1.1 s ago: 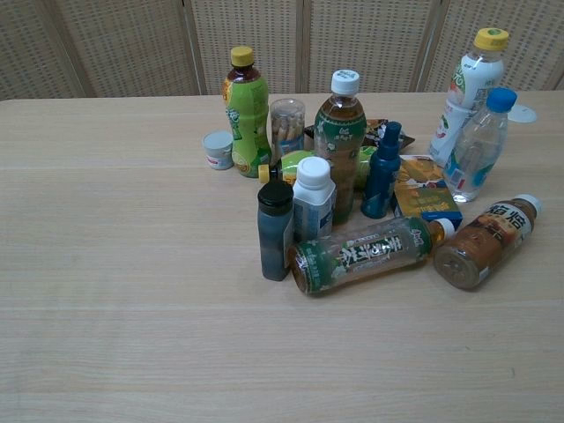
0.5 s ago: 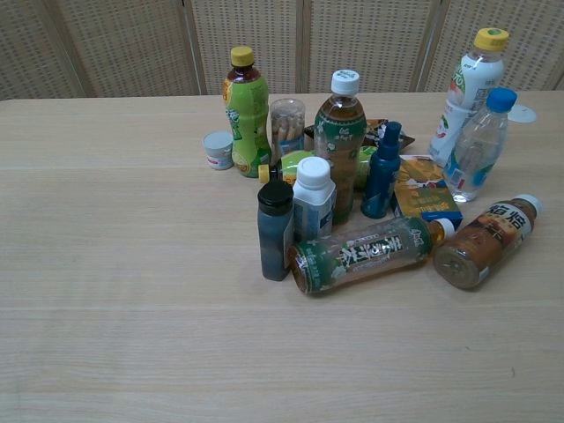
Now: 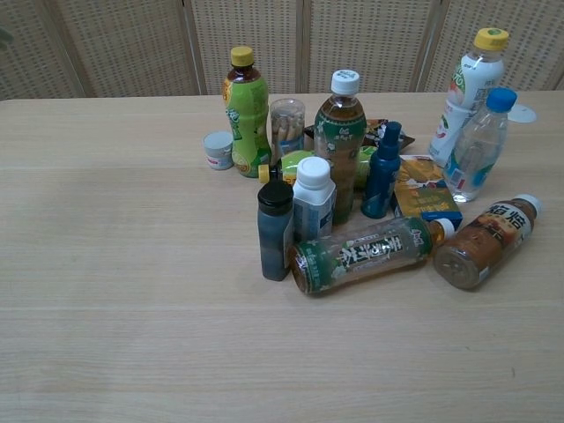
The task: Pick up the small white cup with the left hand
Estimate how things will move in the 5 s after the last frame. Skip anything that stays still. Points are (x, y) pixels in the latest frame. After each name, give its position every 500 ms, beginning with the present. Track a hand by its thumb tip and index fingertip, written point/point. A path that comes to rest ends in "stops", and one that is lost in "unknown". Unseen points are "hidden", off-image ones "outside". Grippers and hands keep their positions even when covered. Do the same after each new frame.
small white cup: (219, 150) (219, 150) (219, 150) (219, 150) (219, 151) (206, 165) (200, 175) (198, 177) (196, 179) (188, 130) hidden
left robot hand: (0, 123)/(12, 38) (89, 158)/(133, 88) (163, 169)/(199, 108) (207, 178)/(236, 123) (213, 185)/(241, 133) (191, 189)/(227, 138) (164, 183)/(204, 126) (180, 190)/(211, 142) (194, 191)/(211, 163) (183, 141)/(204, 109) outside

